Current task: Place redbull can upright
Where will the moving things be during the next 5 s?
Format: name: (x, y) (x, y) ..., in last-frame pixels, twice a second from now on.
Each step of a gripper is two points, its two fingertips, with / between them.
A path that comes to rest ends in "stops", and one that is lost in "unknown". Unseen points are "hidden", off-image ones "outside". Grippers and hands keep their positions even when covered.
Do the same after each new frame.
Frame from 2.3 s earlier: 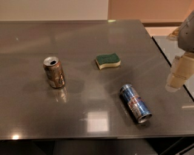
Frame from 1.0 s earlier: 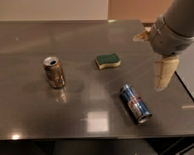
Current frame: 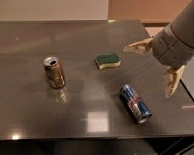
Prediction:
robot gripper: (124, 50)/(167, 97) (120, 60)/(169, 99) (117, 70)/(171, 101) (114, 80)/(171, 103) (111, 90)/(170, 107) (111, 96)/(169, 109) (111, 100)/(169, 109) (112, 103)/(169, 108) (113, 106)/(169, 108) (117, 110)/(166, 110) (127, 113)/(153, 112)

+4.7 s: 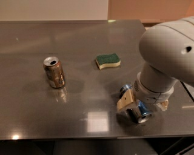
blue and silver Red Bull can: (135, 104) (136, 102) (139, 99) (138, 90) (134, 76) (130, 66) (127, 57) (130, 61) (133, 65) (129, 68) (129, 69)
robot gripper: (118, 111)/(164, 110) (128, 112)/(153, 111) (131, 108)/(151, 108) (128, 96)/(150, 98) (120, 79)/(142, 85) (119, 65)/(136, 76) (117, 51)/(129, 67) (122, 54)/(128, 68) (127, 56)/(127, 68) (127, 58)/(124, 71) (129, 59)/(123, 72)

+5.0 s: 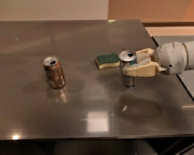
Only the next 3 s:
blue and silver Red Bull can: (129, 69) (128, 72) (126, 74) (125, 76) (125, 78) stops
robot gripper: (129, 59)/(123, 72) (129, 62)/(122, 74) (128, 64)/(122, 76) (127, 66)/(121, 77) (127, 67)/(121, 78) (126, 68)/(120, 79) (126, 68)/(119, 79)

